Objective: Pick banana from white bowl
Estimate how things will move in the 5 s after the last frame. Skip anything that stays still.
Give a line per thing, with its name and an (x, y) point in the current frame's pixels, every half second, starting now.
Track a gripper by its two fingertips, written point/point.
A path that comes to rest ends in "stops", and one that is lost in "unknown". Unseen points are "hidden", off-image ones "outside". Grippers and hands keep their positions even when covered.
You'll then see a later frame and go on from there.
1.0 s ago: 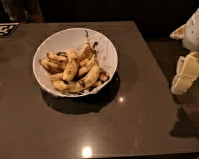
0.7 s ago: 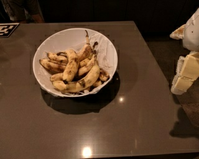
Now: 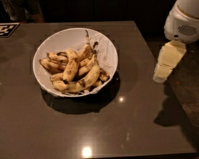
robot gripper: (159, 81)/(166, 33) (146, 74)/(156, 30) (139, 76)/(152, 31) (106, 93)/(127, 41) (90, 94)/(117, 40) (78, 88)/(112, 37) (62, 82)/(107, 37) (46, 79)/(101, 39) (31, 84)/(92, 43) (21, 83)/(85, 45) (23, 78)/(84, 44)

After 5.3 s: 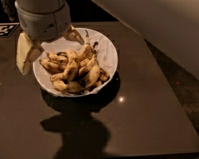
spotted ripe banana: (71, 64) (71, 64) (71, 64) (71, 64) (71, 64) (72, 64) (72, 64) (74, 60) (80, 56) (89, 52) (98, 48)
robot gripper: (25, 74)/(83, 43) (32, 70)/(83, 44) (38, 69)/(85, 47) (46, 70)/(86, 51) (57, 72)/(90, 59) (62, 73)/(90, 62) (68, 73)/(83, 65) (71, 69)/(85, 62) (77, 66)/(91, 58) (86, 62)/(100, 54) (94, 58)/(109, 51)

